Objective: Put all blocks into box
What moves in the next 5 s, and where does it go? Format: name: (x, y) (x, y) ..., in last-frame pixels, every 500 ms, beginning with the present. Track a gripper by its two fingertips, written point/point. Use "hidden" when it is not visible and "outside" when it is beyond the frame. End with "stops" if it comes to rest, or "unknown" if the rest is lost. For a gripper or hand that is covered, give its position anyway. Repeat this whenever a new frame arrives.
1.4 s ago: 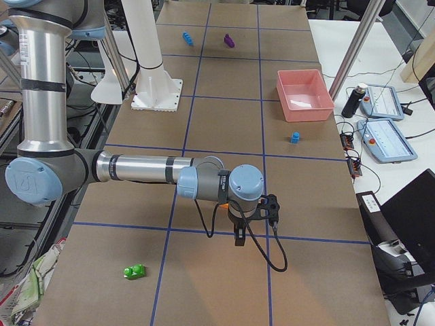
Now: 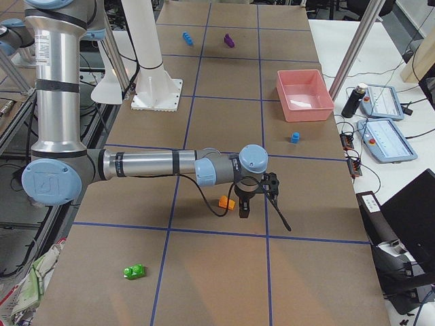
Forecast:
orange block: (227, 202) (227, 202) (227, 202) (227, 202) (227, 202) (237, 189) (248, 175) (271, 136) (281, 114) (290, 92) (298, 75)
robot's left gripper: outside/(247, 0) outside/(247, 1) outside/(248, 0) outside/(248, 0) outside outside/(247, 4) (246, 8)/(242, 14) (241, 22)/(234, 26) (236, 31)/(229, 35) (233, 36)/(225, 40) (232, 41)/(224, 44)
robot's right gripper: (241, 194)/(242, 215) (238, 184)/(236, 203) (232, 189)/(229, 207) (228, 193)/(225, 210) (225, 196)/(223, 208) (230, 192)/(229, 198) (245, 168)/(245, 175) (264, 136)/(265, 143) (274, 110)/(276, 117) (285, 87)/(287, 93) (290, 77)/(292, 83)

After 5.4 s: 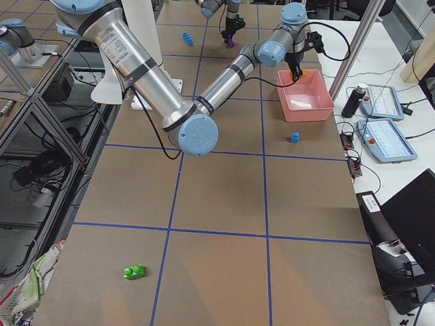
orange block: (301, 73) (305, 77) (310, 82) (312, 87) (308, 95) (305, 102) hidden hidden hidden hidden hidden
purple block: (229, 41) (235, 37) (242, 34) (252, 33) (274, 40) (295, 47) (305, 56) (306, 67) hidden hidden hidden
small blue block: (295, 138) (295, 138) (295, 138) (295, 138) (295, 138) (295, 138) (295, 138) (295, 138) (297, 134) (300, 128) (302, 122)
robot's left gripper: (231, 42)/(225, 45) (228, 43)/(225, 44) (235, 38)/(233, 39) (251, 33)/(249, 35) (269, 38)/(269, 39) (295, 46)/(296, 48) (304, 63)/(306, 65) (303, 72)/(305, 75) (302, 75)/(303, 78) (300, 76)/(303, 79) (298, 70)/(303, 77)
robot's right gripper: (293, 75)/(295, 81) (297, 75)/(299, 81) (304, 82)/(306, 87) (307, 89)/(310, 93) (307, 86)/(311, 96) (305, 97)/(310, 110) (300, 113)/(306, 125) (300, 126)/(305, 137) (297, 133)/(302, 144) (294, 139)/(297, 145) (299, 129)/(301, 133)

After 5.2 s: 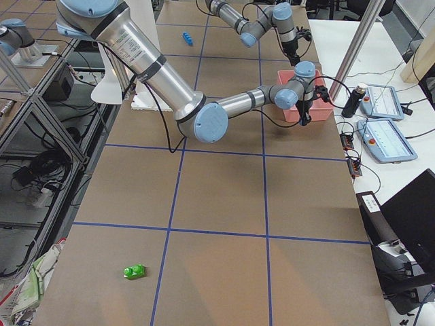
small blue block: (303, 120) (305, 104) (306, 95) (304, 95) hidden hidden hidden hidden hidden hidden hidden
robot's left gripper: (294, 68)/(299, 74) (275, 50)/(276, 58) (255, 37)/(251, 45) (237, 29)/(230, 36) (222, 27)/(214, 32) (211, 29)/(202, 34) (201, 30)/(191, 34) (191, 33)/(182, 37) (191, 36)/(181, 39) stops
robot's right gripper: (302, 122)/(304, 126) (307, 104)/(309, 108) (305, 93)/(308, 98) (304, 93)/(307, 97) (303, 83)/(308, 94) (294, 79)/(297, 91) (275, 89)/(276, 99) (259, 115)/(260, 125) (246, 141)/(249, 153) (232, 161)/(236, 176) (225, 172)/(228, 187)

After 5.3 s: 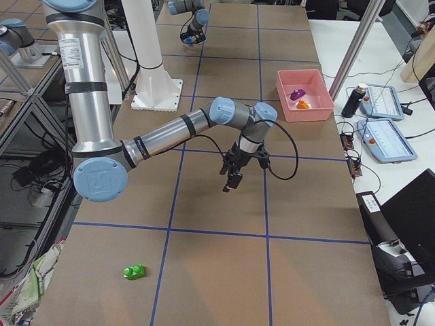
long blue block: (188, 39) (186, 39) (187, 35) (188, 32) (197, 33) (205, 34) (213, 36) (221, 41) (231, 41) (241, 41) (254, 44)
robot's left gripper: (191, 39)/(182, 42) (188, 40)/(185, 42) (188, 37)/(185, 39) (191, 34)/(188, 36) (199, 34)/(196, 36) (209, 35)/(206, 37) (215, 37)/(212, 39) (222, 41)/(220, 44) (233, 43)/(231, 45) (245, 41)/(244, 43) (260, 42)/(259, 44)
robot's right gripper: (220, 177)/(223, 193) (210, 189)/(214, 207) (194, 207)/(198, 228) (172, 226)/(175, 249) (155, 248)/(157, 271) (146, 259)/(147, 283) (146, 255)/(147, 279) (140, 255)/(140, 280) (135, 258)/(134, 284) (134, 263)/(133, 281) (134, 265)/(133, 278)

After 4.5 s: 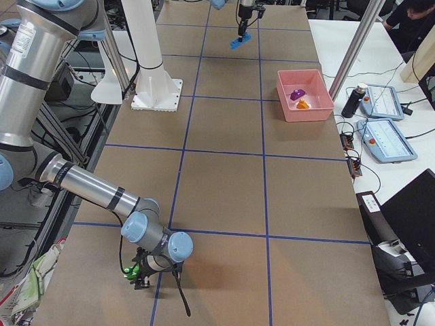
long blue block: (241, 41) (254, 44) (267, 47) (280, 52) (294, 62) (306, 72) (309, 86) (311, 98) stops
green block: (135, 272) (137, 269) (140, 266) (153, 259) (194, 243) (235, 223) (271, 171) (300, 122) (304, 93) (299, 95) (293, 95)
robot's left gripper: (244, 41)/(243, 43) (259, 42)/(259, 44) (270, 47)/(270, 48) (280, 52)/(281, 53) (300, 58)/(303, 58) (303, 69)/(307, 69) (294, 67)/(305, 66) (291, 47)/(301, 49) (279, 31)/(286, 35) (268, 25)/(273, 30) (261, 19)/(264, 26)
robot's right gripper: (134, 263)/(133, 281) (134, 265)/(133, 278) (138, 264)/(137, 273) (146, 253)/(146, 263) (176, 243)/(177, 253) (234, 219)/(237, 227) (283, 166)/(287, 173) (296, 117)/(299, 122) (303, 88)/(306, 92) (305, 83)/(308, 87) (304, 78)/(308, 87)

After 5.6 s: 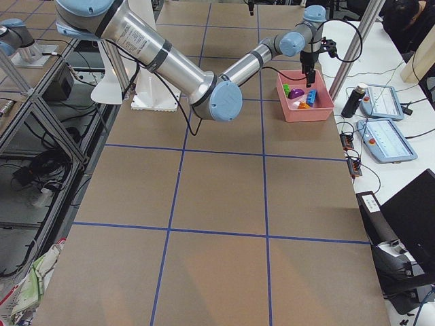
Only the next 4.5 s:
robot's left gripper: (253, 11)/(252, 18) (247, 0)/(243, 8) outside/(237, 2) outside/(233, 2) outside/(234, 1) outside/(236, 1) outside/(237, 2) stops
robot's right gripper: (304, 75)/(308, 87) (295, 100)/(302, 112) (278, 147)/(287, 164) (265, 180)/(272, 201) (249, 206)/(252, 229) (242, 210)/(243, 235) (233, 209)/(233, 234) (232, 208)/(231, 233) (233, 207)/(232, 233) (234, 205)/(234, 230)

